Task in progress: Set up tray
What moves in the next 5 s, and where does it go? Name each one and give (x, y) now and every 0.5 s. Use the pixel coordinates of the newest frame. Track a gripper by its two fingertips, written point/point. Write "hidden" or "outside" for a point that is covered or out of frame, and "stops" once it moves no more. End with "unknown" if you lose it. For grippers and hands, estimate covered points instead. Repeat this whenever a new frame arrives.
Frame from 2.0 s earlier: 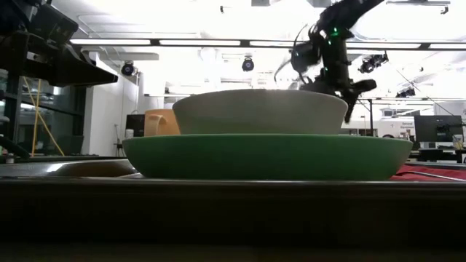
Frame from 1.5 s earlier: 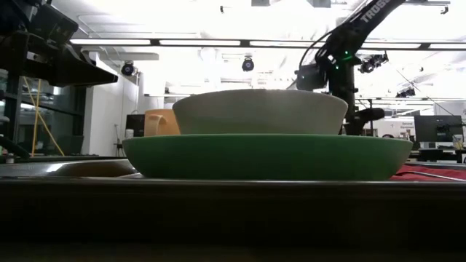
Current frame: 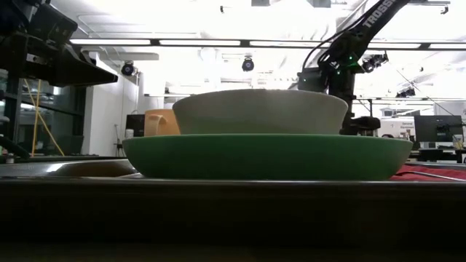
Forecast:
robot's right gripper: (328, 156)/(338, 157) (327, 156)/(337, 157) (320, 137)/(329, 138) (326, 150)/(335, 149) (330, 151)/(339, 149) (334, 159)/(343, 157) (333, 159)/(341, 157) (334, 162)/(343, 160) (337, 166)/(346, 164) (334, 172)/(343, 171) (333, 173)/(343, 172)

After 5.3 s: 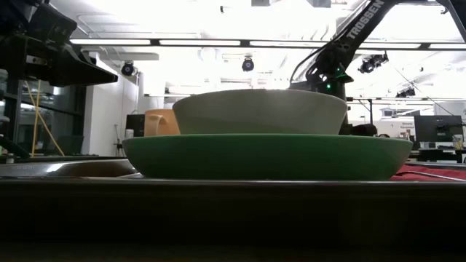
metal spoon: hidden hidden hidden hidden hidden hidden hidden (349, 125) (351, 112) (355, 96) (364, 85)
robot's right gripper: (334, 173)/(343, 172) (337, 173)/(343, 172) (342, 173)/(342, 173) (342, 173)/(342, 173) (341, 167)/(341, 167) (343, 153)/(343, 153) (336, 137)/(336, 137) (340, 132)/(340, 131) (339, 116)/(339, 116) (338, 105)/(338, 105) (339, 99)/(339, 99)

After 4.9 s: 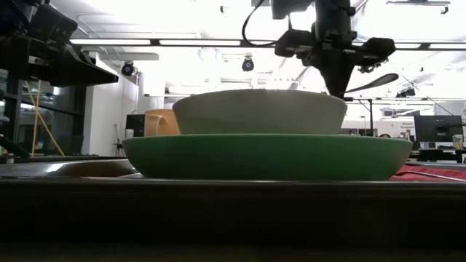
metal spoon: (361, 87) (374, 77) (386, 69) (400, 78) (414, 107) (415, 123) (415, 127) (414, 138) (414, 151) (416, 162) (415, 160)
robot's right gripper: (337, 100)/(337, 100) (348, 93)/(348, 93) (359, 87)/(359, 87) (361, 86)/(361, 86) (381, 124)/(381, 124) (375, 138)/(375, 138) (371, 138)/(371, 138) (378, 149)/(378, 149) (382, 161)/(382, 161) (383, 169)/(383, 169) (378, 168)/(379, 168)

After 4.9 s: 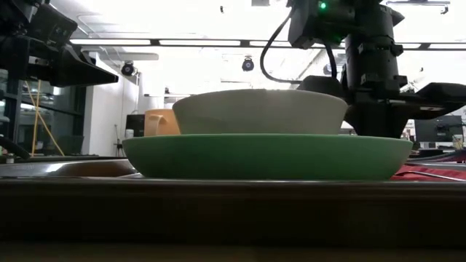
metal spoon: (415, 160) (417, 161) (414, 171) stops
robot's right gripper: (378, 168)/(379, 168) (380, 168)/(380, 168) (380, 178)/(381, 178) (379, 177)/(382, 177) (374, 175)/(386, 176) (374, 156)/(388, 157) (414, 105)/(427, 105) outside outside outside outside

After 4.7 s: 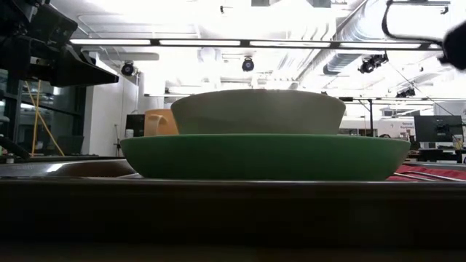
knife with wooden handle: hidden hidden hidden hidden hidden hidden hidden hidden hidden (460, 116) (451, 123)
robot's right gripper: outside outside outside outside outside outside outside outside outside outside (447, 120)/(450, 120)

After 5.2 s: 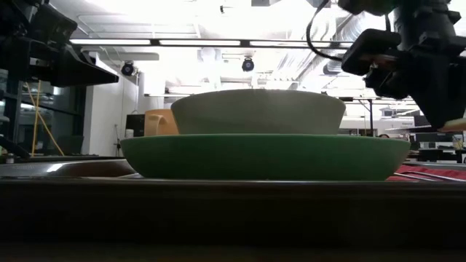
knife with wooden handle: (444, 127) (444, 138) (444, 148) (443, 162) (445, 172) (445, 176) (445, 177) (444, 176) stops
robot's right gripper: (442, 127)/(445, 128) (446, 138)/(450, 138) (437, 155)/(440, 155) (441, 159)/(444, 160) (440, 173)/(443, 173) (442, 181)/(445, 181) (444, 181)/(447, 181) (442, 178)/(445, 178) (441, 177)/(444, 177) (435, 179)/(438, 179) (433, 179)/(441, 179)

